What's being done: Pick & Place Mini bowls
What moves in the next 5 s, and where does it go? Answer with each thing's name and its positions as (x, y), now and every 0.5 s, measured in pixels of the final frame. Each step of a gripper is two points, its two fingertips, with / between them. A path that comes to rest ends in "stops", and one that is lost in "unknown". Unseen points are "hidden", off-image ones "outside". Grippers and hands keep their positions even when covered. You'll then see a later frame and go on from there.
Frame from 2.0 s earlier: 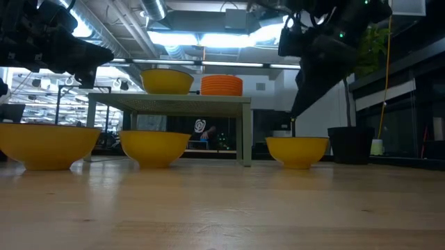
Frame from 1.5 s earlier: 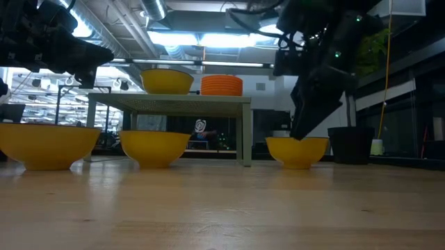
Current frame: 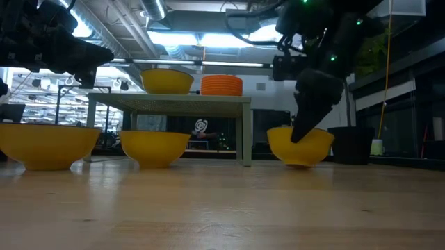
yellow mini bowl: (300, 147) (303, 141) (279, 116) (229, 47) (191, 28) (175, 38) (172, 44) (173, 49) (172, 60) (171, 64) (169, 65)
robot's right gripper: (291, 131)/(291, 131) (300, 119)/(300, 119) (276, 80)/(275, 82) (234, 11)/(233, 12) outside (173, 21)/(173, 20) (175, 32)/(175, 31) (177, 35)/(176, 35) (173, 46)/(173, 46) (176, 53)/(176, 53) (175, 52)/(174, 51)

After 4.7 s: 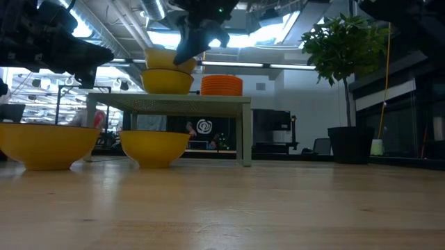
yellow mini bowl: (170, 64) (167, 66) (167, 70) (168, 75) stops
yellow mini bowl: (155, 148) (155, 148) (155, 148) (155, 148) (155, 148) (155, 148) (155, 148) (155, 148) (156, 148) (158, 147) (147, 136)
robot's right gripper: (175, 52)/(174, 51) (173, 50)/(171, 49) (173, 55)/(171, 54) (173, 56)/(170, 52) (170, 39)/(167, 37) (175, 31)/(171, 35) (149, 66)/(145, 65) (153, 123)/(156, 112) (161, 131)/(164, 120) (161, 144)/(162, 137) (146, 136)/(146, 135)

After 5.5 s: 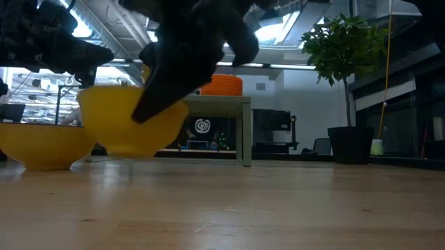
yellow mini bowl: (132, 120) (142, 55) (168, 17) (168, 15) (172, 30) (176, 46) (171, 52) (172, 59) (174, 62) (172, 63) (170, 67)
robot's right gripper: (138, 108)/(138, 108) (155, 39)/(154, 39) outside outside (164, 13)/(163, 13) (173, 32)/(173, 32) (167, 43)/(167, 43) stops

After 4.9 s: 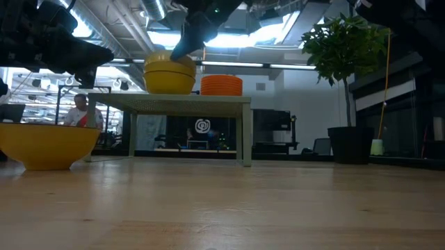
robot's left gripper: (112, 56)/(110, 54) (112, 56)/(109, 54) (112, 56)/(110, 54) (112, 56)/(110, 54) (112, 51)/(110, 49) (112, 51)/(110, 49) (112, 48)/(110, 46) (112, 45)/(110, 43) (113, 31)/(112, 28) (110, 18)/(108, 16) outside
robot's right gripper: (171, 48)/(171, 47) (170, 22)/(168, 23) (196, 35)/(192, 42) (228, 35)/(224, 44) (259, 16)/(252, 28) (293, 31)/(284, 41) (337, 9)/(324, 22) (353, 16)/(341, 26) (354, 42)/(345, 48) stops

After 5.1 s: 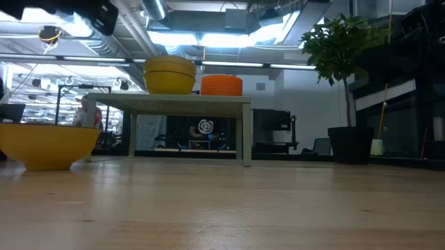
yellow mini bowl: (47, 145) (47, 145) (47, 145) (47, 145) (47, 145) (47, 145) (57, 130) (68, 115) (91, 82) (131, 25) (157, 1)
robot's left gripper: outside outside (48, 29)/(46, 28) (35, 86)/(27, 83) (45, 115)/(23, 115) (40, 138)/(16, 145) (38, 141)/(36, 142) (34, 127)/(33, 127) (72, 67)/(72, 67) (108, 13)/(108, 13) outside

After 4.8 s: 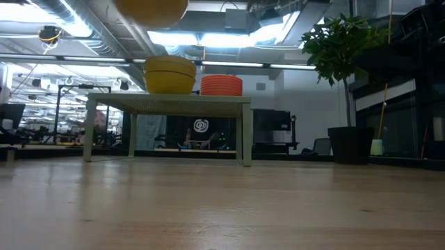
yellow mini bowl: (150, 2) (167, 0) hidden (171, 30) (170, 56) (170, 59) stops
robot's left gripper: outside outside outside (163, 26)/(163, 26) (159, 50)/(159, 50) (160, 53)/(159, 52) (163, 52)/(160, 51) (158, 30)/(154, 27) outside outside outside

